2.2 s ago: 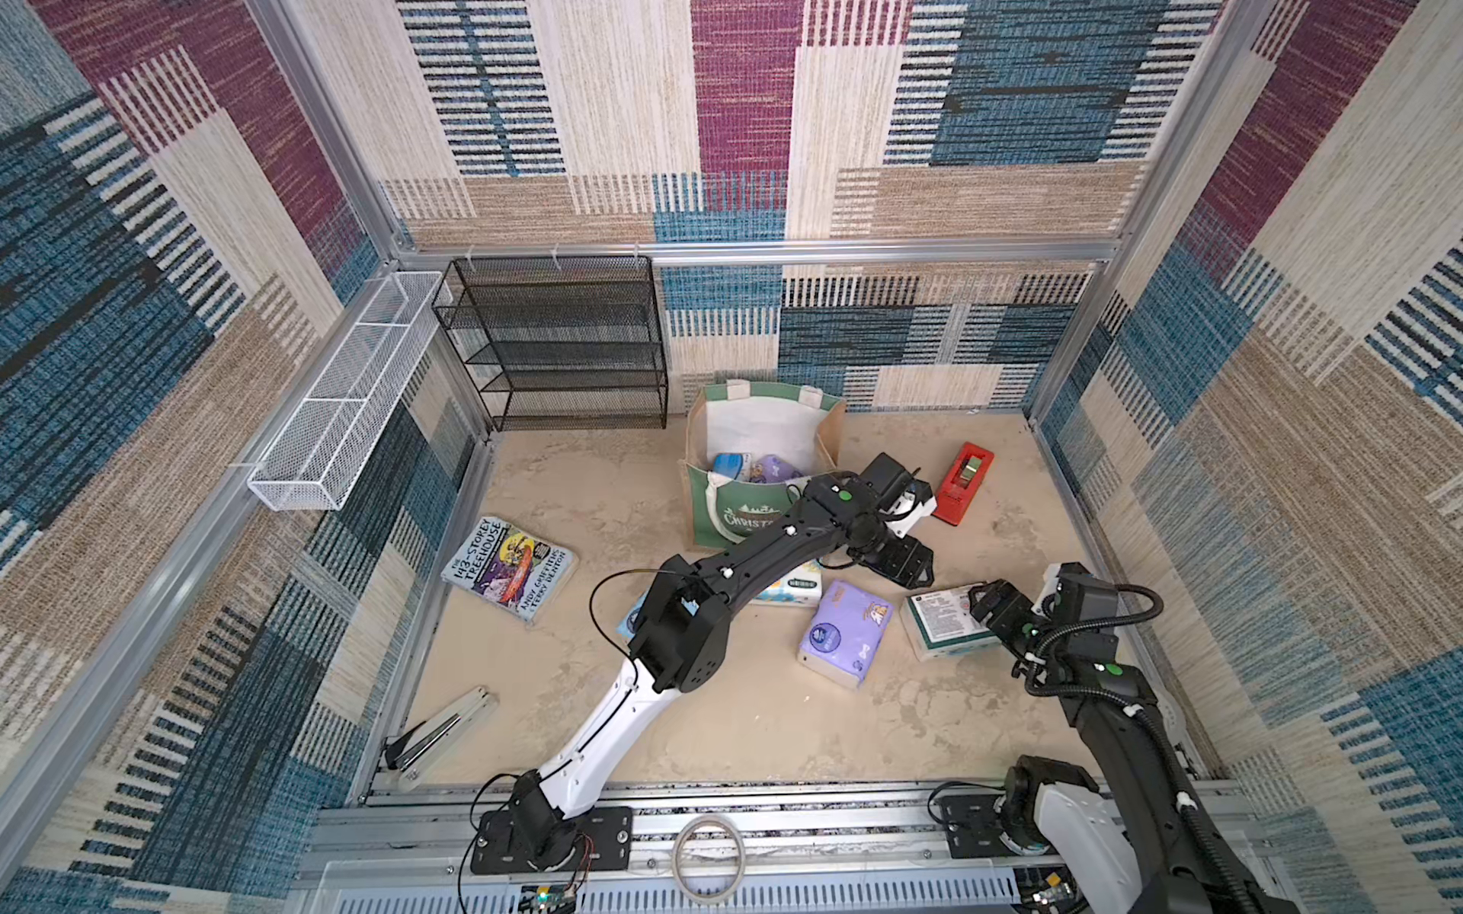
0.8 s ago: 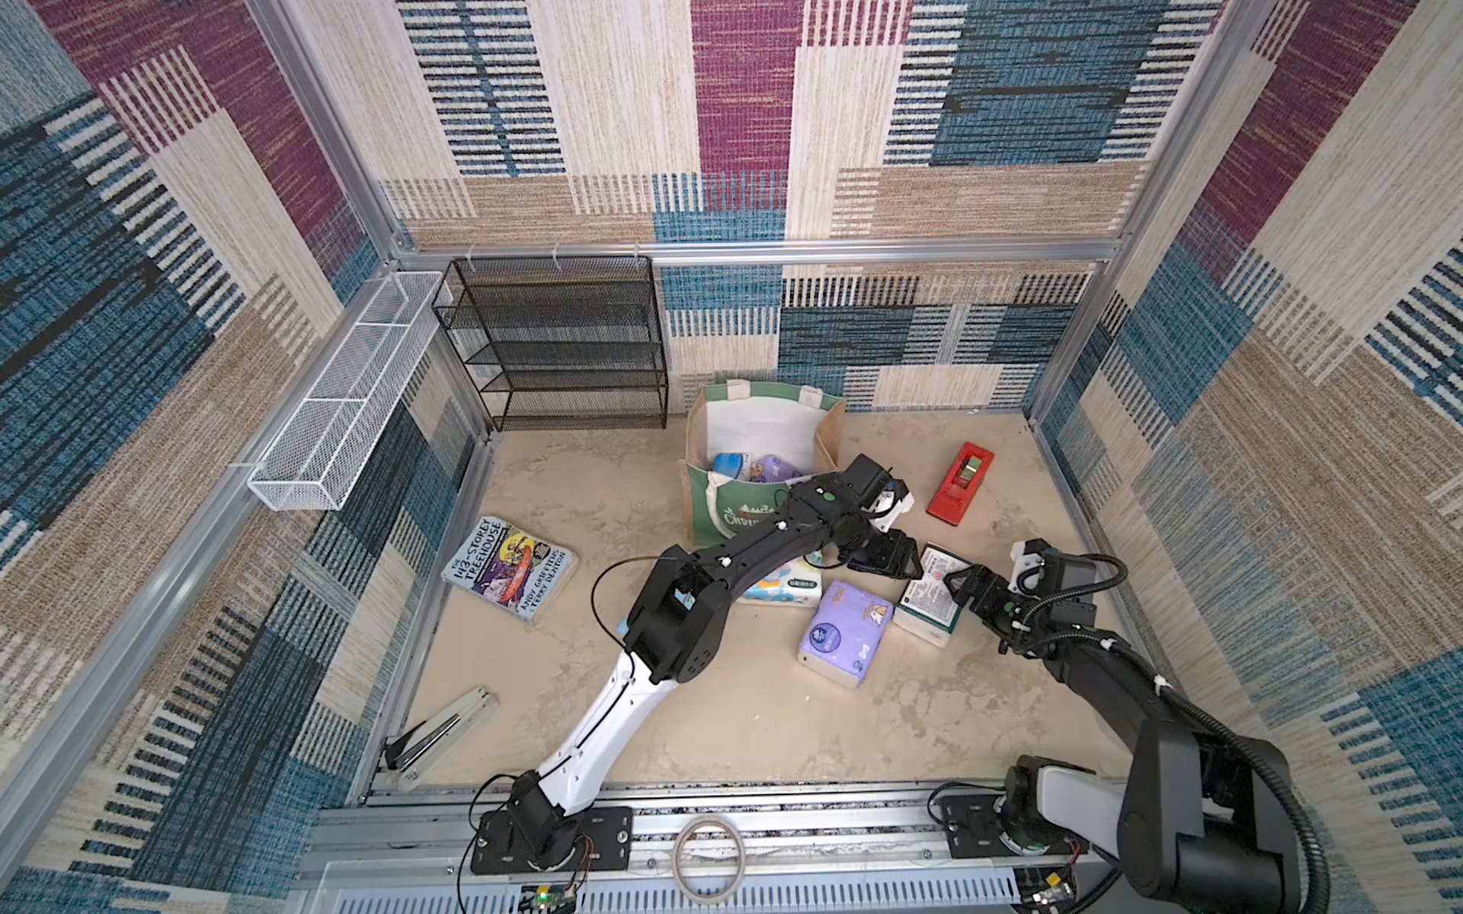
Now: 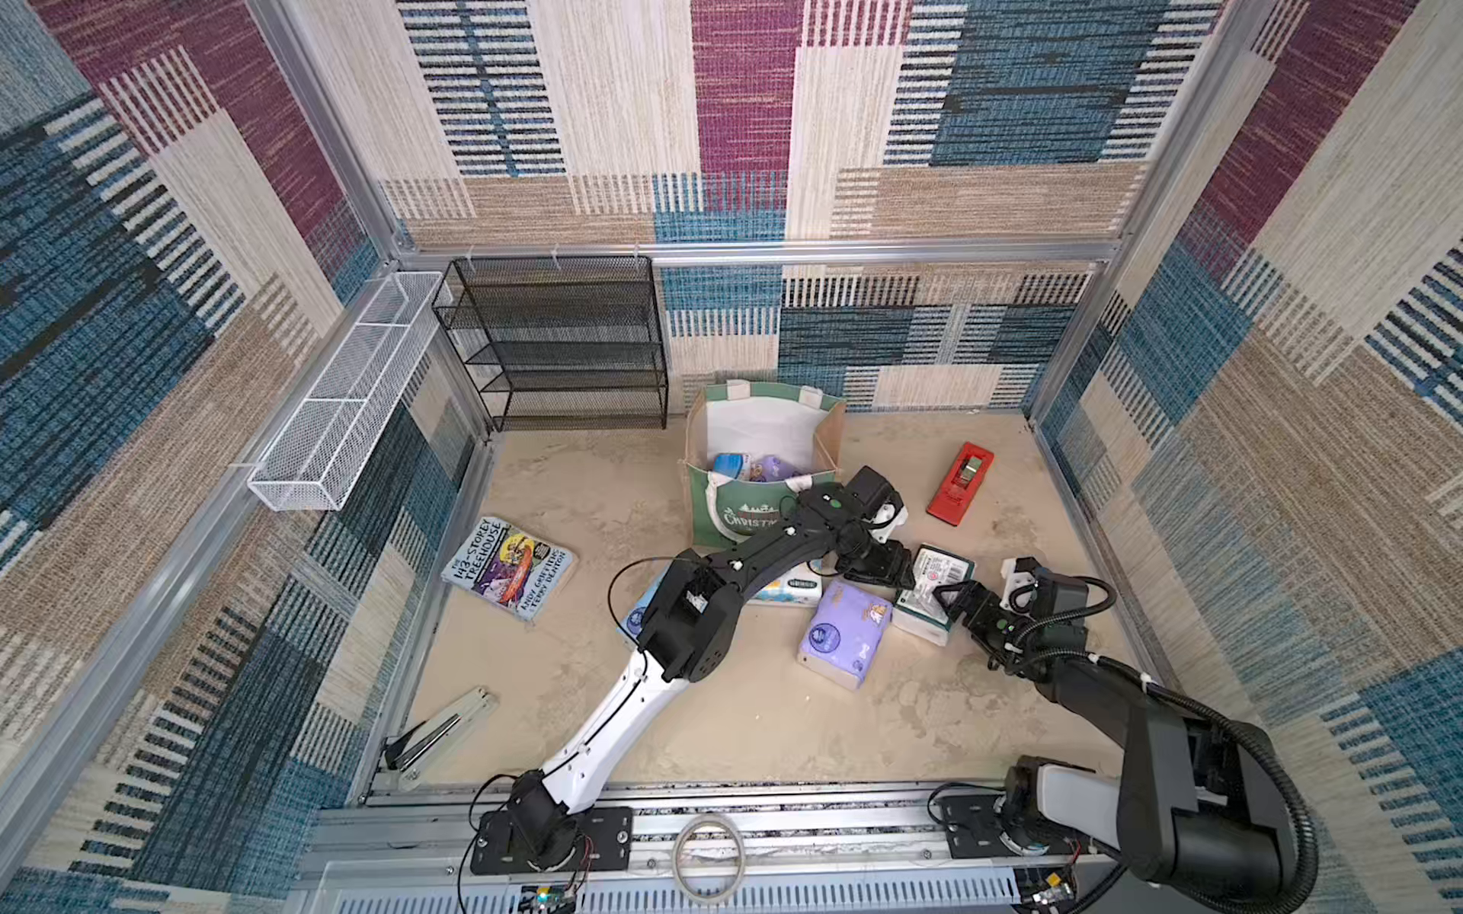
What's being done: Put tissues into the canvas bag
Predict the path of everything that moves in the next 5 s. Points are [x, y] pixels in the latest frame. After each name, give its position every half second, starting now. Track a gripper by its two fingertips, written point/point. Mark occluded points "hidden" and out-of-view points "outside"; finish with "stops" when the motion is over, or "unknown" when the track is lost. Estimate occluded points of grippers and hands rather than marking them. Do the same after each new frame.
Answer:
green and white tissue pack: [933, 592] [928, 590] [922, 584] [928, 569] [939, 535] [942, 487] [901, 434] [821, 399] [745, 397] [733, 415] [728, 436]
robot's left gripper: [884, 581]/[913, 586] [879, 582]/[908, 586] [887, 570]/[918, 574] [897, 546]/[930, 551] [874, 505]/[916, 515] [752, 473]/[803, 479] [659, 490]/[713, 482] [652, 505]/[701, 492] stops
robot's right gripper: [936, 591]/[964, 618] [932, 584]/[954, 608] [934, 576]/[947, 588] [941, 565]/[952, 574] [955, 527]/[965, 535] [967, 480]/[974, 488] [925, 426]/[930, 434] [836, 384]/[841, 393] [760, 382]/[767, 391] [747, 404]/[756, 415] [737, 428]/[747, 439]

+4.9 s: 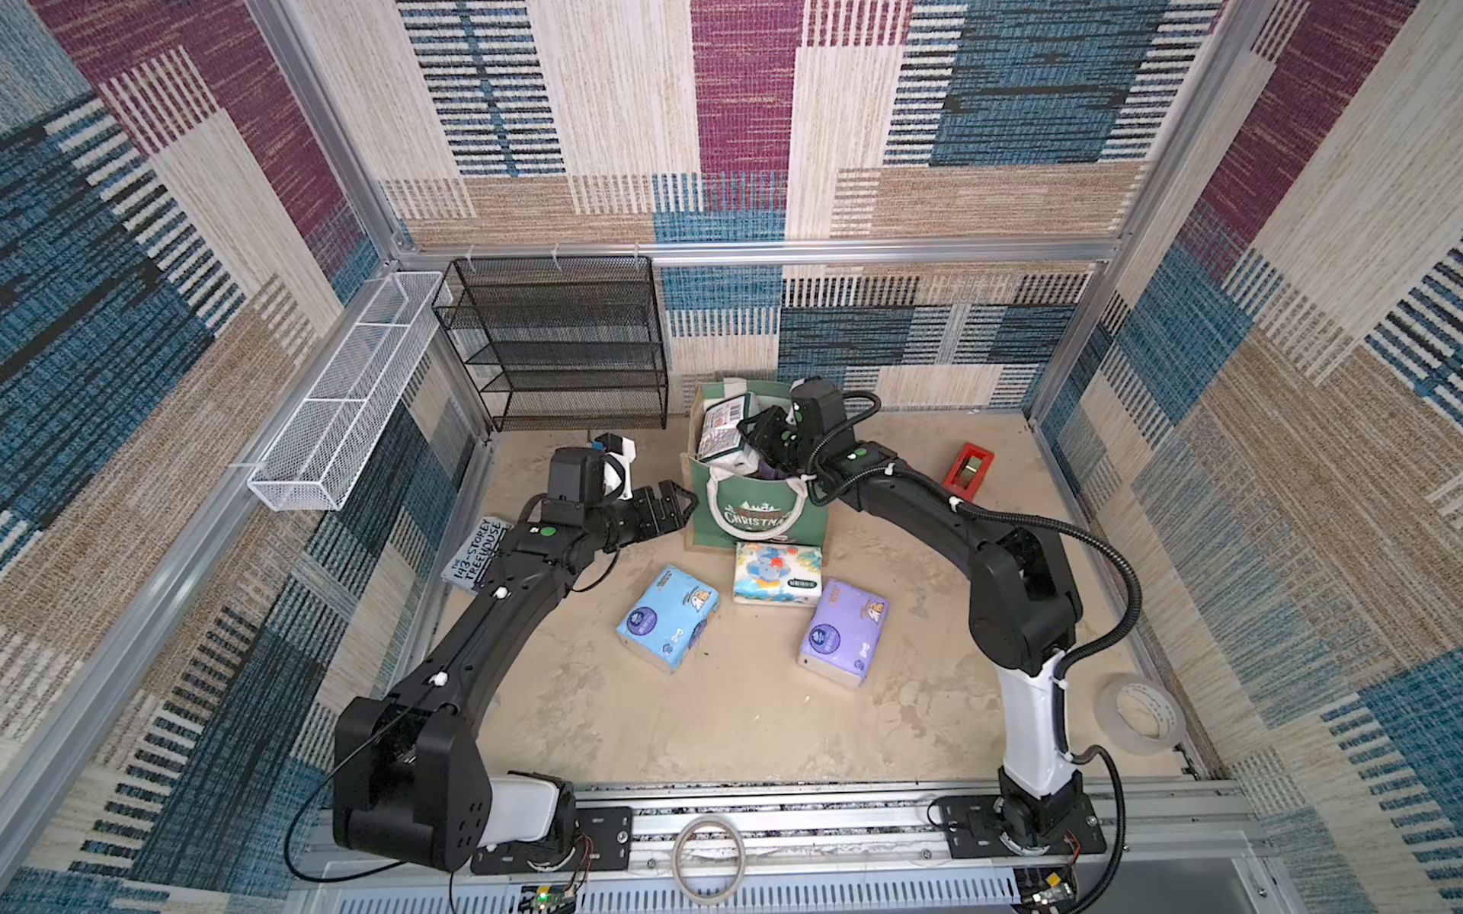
blue tissue pack: [667, 615] [667, 615] [667, 615] [667, 615] [667, 615] [667, 615] [680, 614] [705, 612] stops
robot's left gripper: [652, 515]/[695, 500] [653, 520]/[696, 505] [635, 539]/[678, 519] [617, 569]/[664, 547] [614, 593]/[662, 570] [616, 605]/[665, 583] [639, 613]/[681, 596] [679, 630]/[717, 615] [659, 628]/[696, 603] [655, 641]/[693, 613] [664, 646]/[700, 621]
robot's right gripper: [740, 423]/[750, 434] [735, 447]/[746, 456] [726, 449]/[748, 465] [720, 422]/[758, 449] [725, 391]/[767, 409] [759, 433]/[804, 434] [813, 497]/[860, 490] [811, 560]/[842, 560] [740, 594]/[767, 587] [727, 614]/[753, 608] [724, 614]/[746, 611]

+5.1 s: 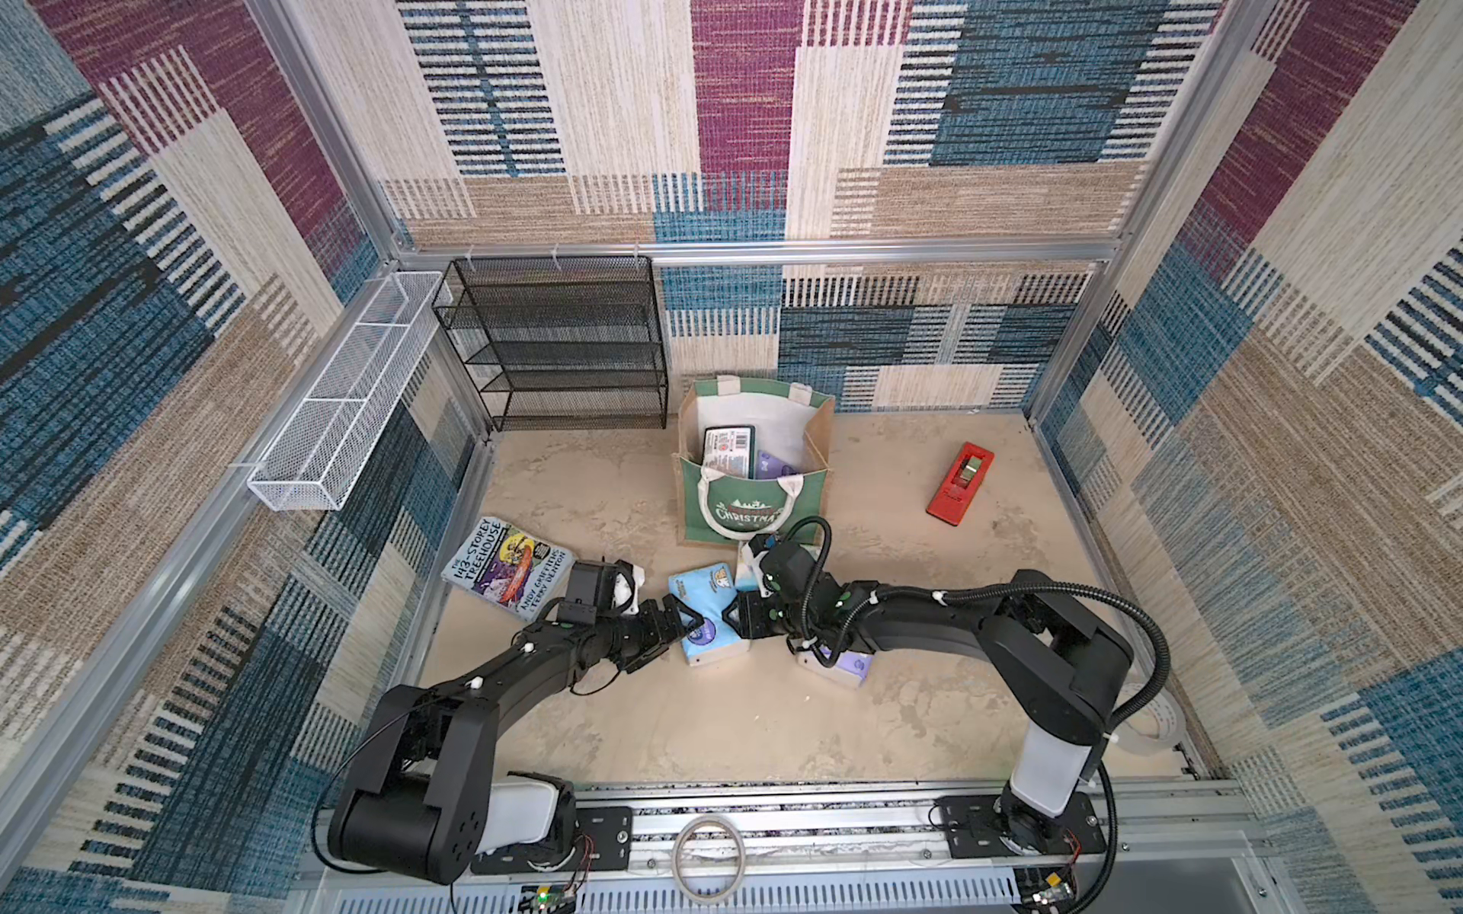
blue tissue pack: [709, 612] [711, 612] [713, 611] [717, 608] [721, 605] [722, 599] [717, 584] [706, 563] [705, 522] [710, 470] [721, 422]
robot's left gripper: [666, 645]/[701, 621] [679, 641]/[707, 617] [691, 631]/[710, 609] [699, 621]/[714, 603] [708, 620]/[718, 607] [710, 611]/[717, 603] [705, 598]/[712, 590] [690, 581]/[698, 573] [683, 542]/[692, 536] [683, 491]/[695, 486] [704, 431]/[716, 425]
robot's right gripper: [726, 615]/[746, 612] [734, 615]/[753, 614] [734, 616]/[753, 616] [733, 617]/[752, 616] [733, 617]/[751, 616] [729, 610]/[754, 609] [727, 586]/[764, 579] [743, 540]/[783, 529] [785, 453]/[826, 448] [796, 430]/[831, 425] [805, 429]/[817, 427]

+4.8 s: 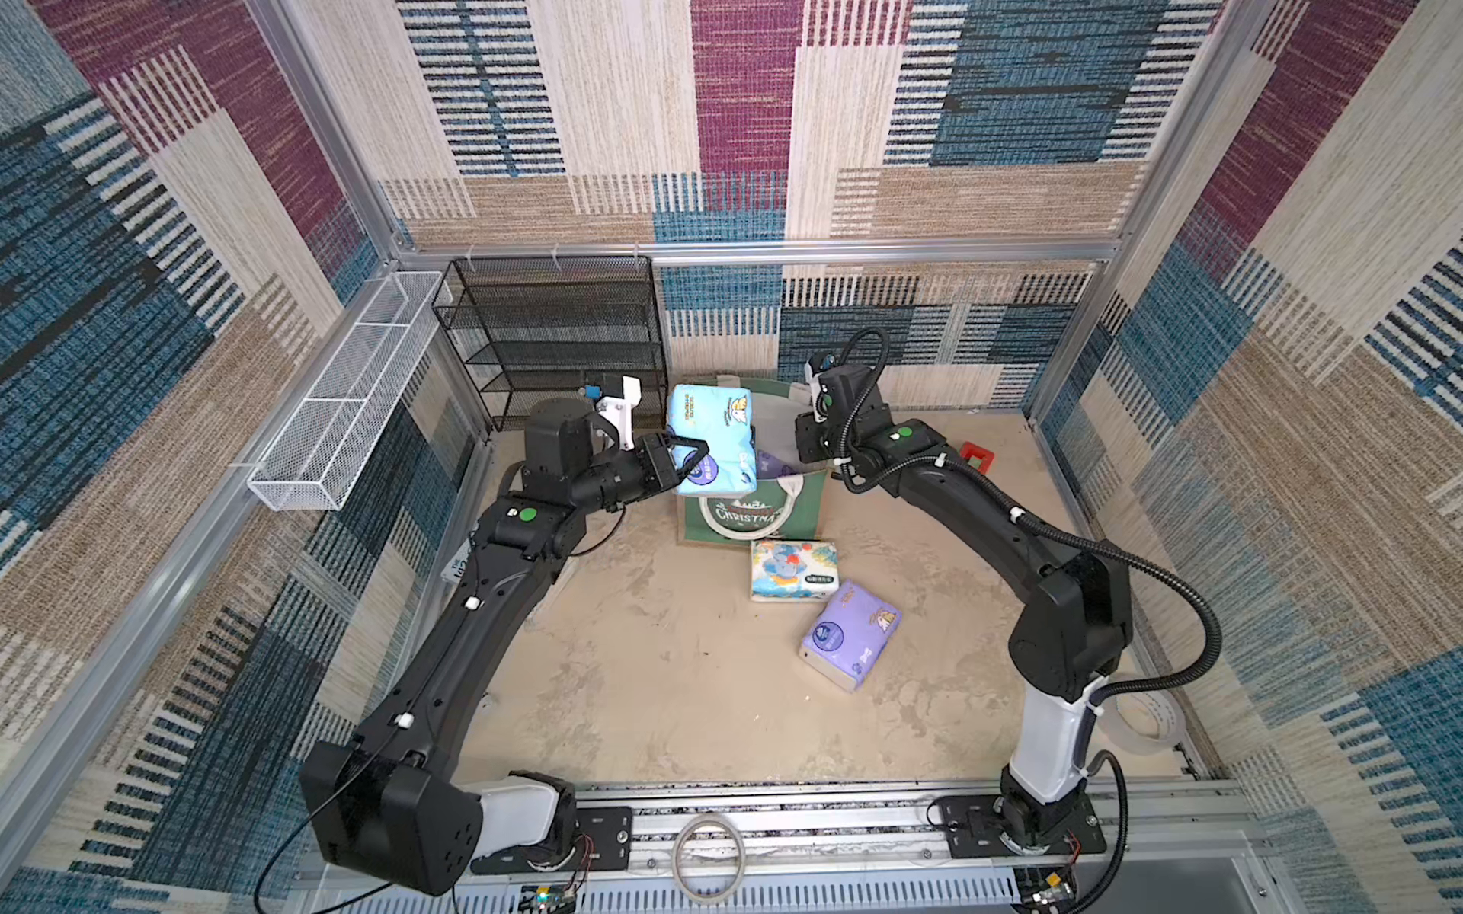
blue tissue pack: [713, 439] [738, 406] [775, 414] [783, 428] [779, 441] [774, 454] stops
robot's left gripper: [694, 453]/[706, 447] [723, 410]/[735, 404] [756, 428]/[769, 421] [769, 442]/[782, 435] [776, 467]/[789, 461] [763, 492]/[786, 484] [749, 485]/[790, 474] [753, 452]/[803, 441] [750, 442]/[805, 438] [749, 476]/[809, 486] [770, 549]/[826, 565]
robot's right gripper: [800, 427]/[819, 423] [813, 432]/[819, 431] [823, 430]/[825, 430] [822, 435]/[824, 434] [821, 435]/[822, 435] [823, 434]/[824, 434] [831, 438]/[832, 437] [840, 440]/[872, 439] [865, 468]/[921, 464] [899, 527]/[953, 529] [908, 589]/[952, 603]

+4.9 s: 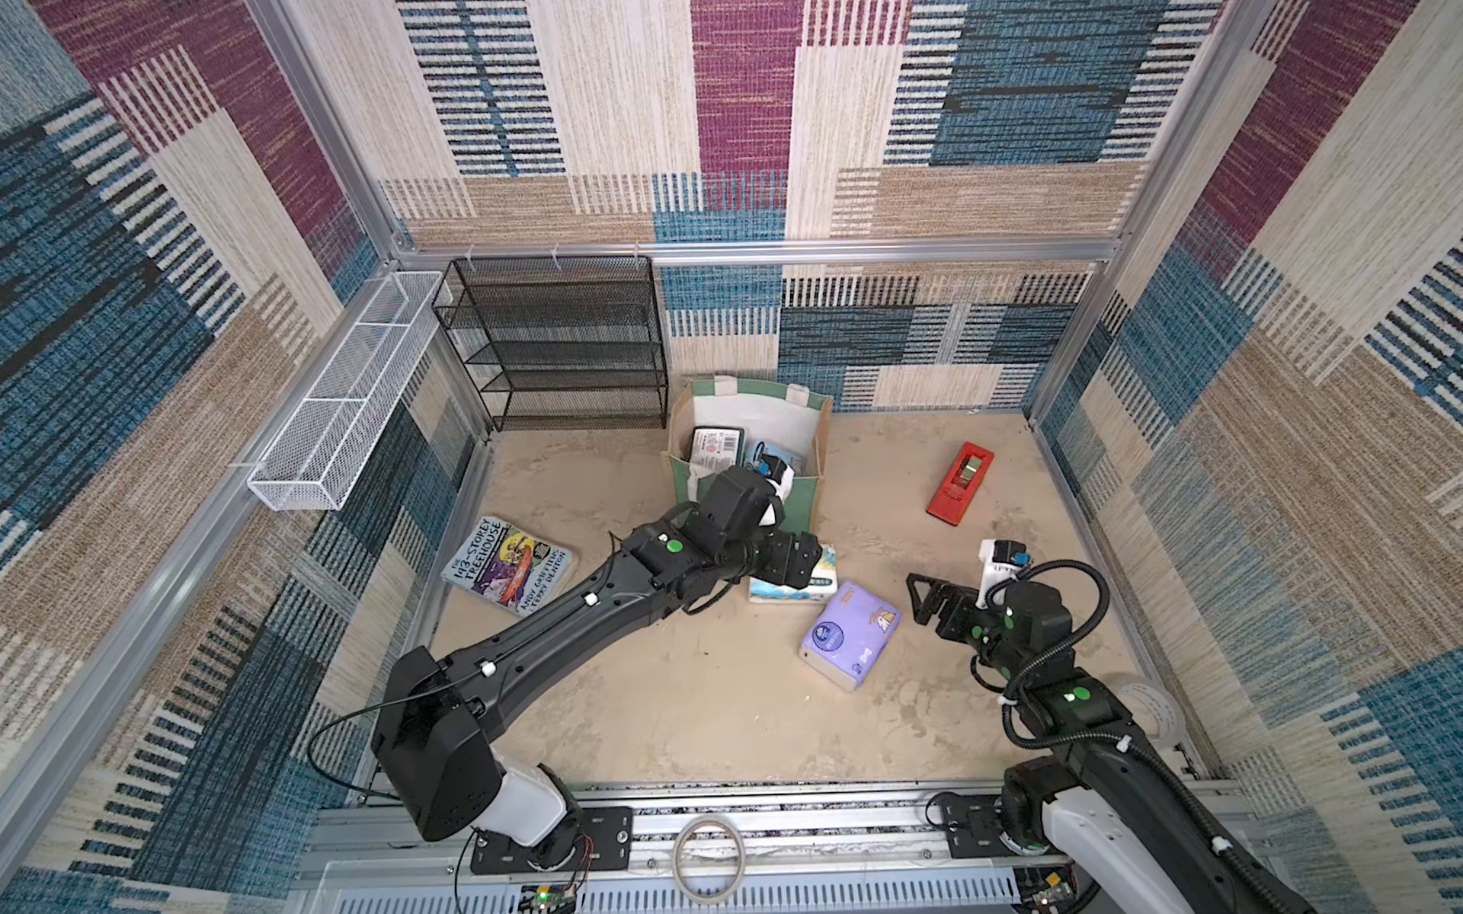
robot's left gripper: [764, 536]/[820, 553] [785, 592]/[839, 607] [789, 607]/[843, 619] [784, 604]/[836, 611] [791, 611]/[839, 616] [797, 622]/[837, 622] [798, 628]/[832, 626] stops
robot's right gripper: [909, 578]/[956, 591] [904, 613]/[941, 632] [900, 625]/[931, 648] [899, 612]/[922, 632] [883, 630]/[906, 651] [874, 632]/[890, 651] [871, 631]/[884, 651] [871, 630]/[884, 651] [871, 629]/[883, 651] [867, 631]/[878, 651] [863, 631]/[871, 646]

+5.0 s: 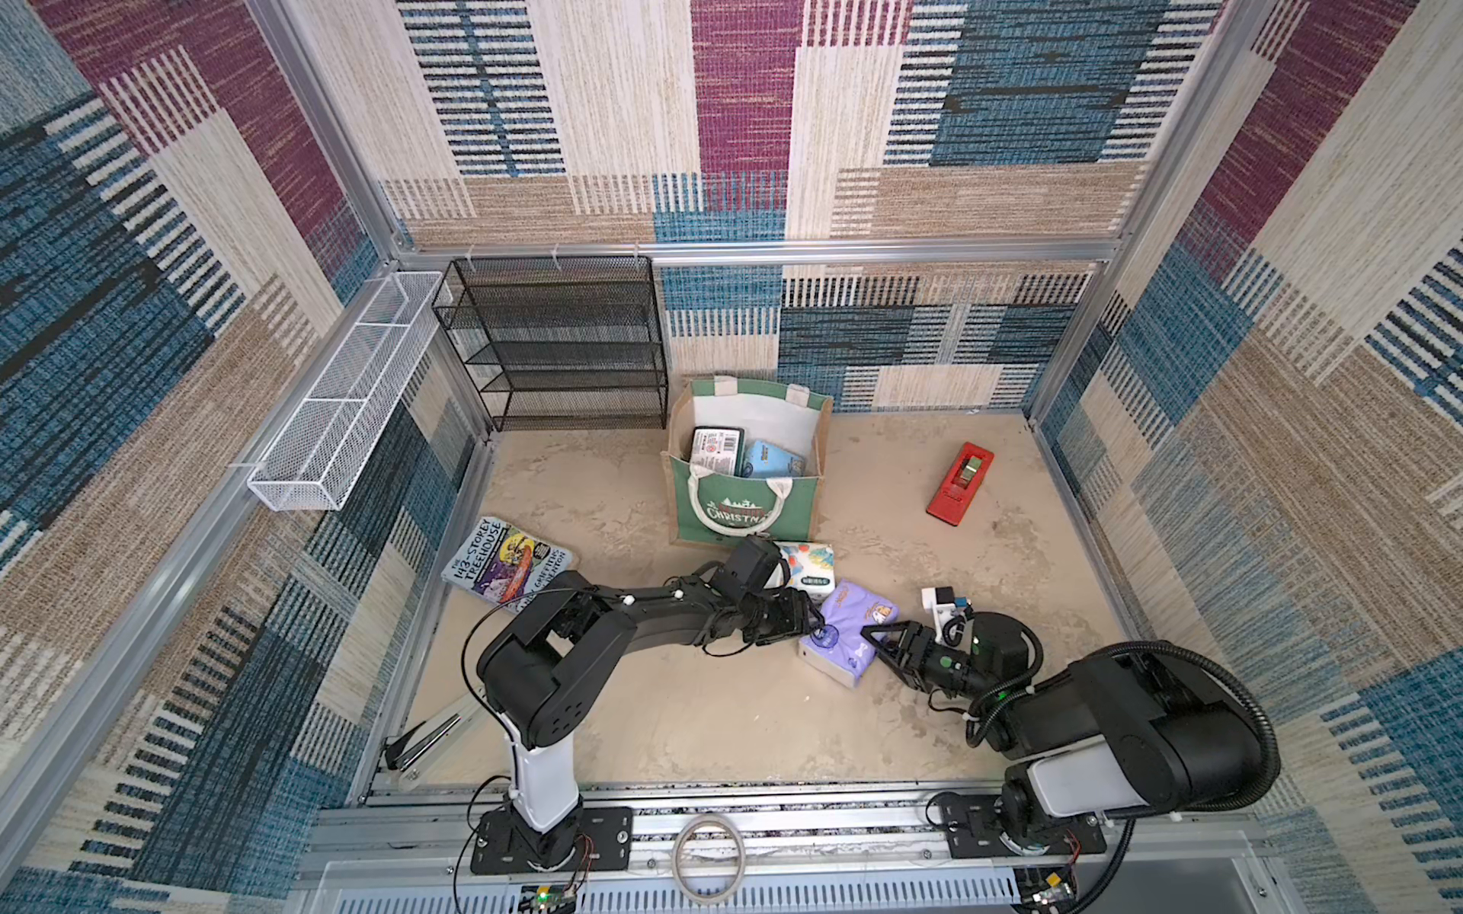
purple tissue pack: [848, 631] [847, 624] [848, 617] [853, 583] [854, 535] [842, 471] [799, 425] [746, 404] [721, 425] stops
robot's left gripper: [796, 631]/[823, 624] [799, 630]/[827, 623] [793, 627]/[823, 620] [733, 618]/[774, 606] [681, 619]/[725, 599] [668, 628]/[712, 606] stops
robot's right gripper: [863, 631]/[871, 646] [859, 623]/[866, 634] [863, 615]/[870, 623] [870, 587]/[876, 594] [872, 537]/[878, 543] [865, 471]/[869, 477] [812, 410]/[817, 416] [757, 396]/[763, 402] [730, 421]/[738, 427] [720, 435]/[731, 444] [719, 410]/[749, 429]

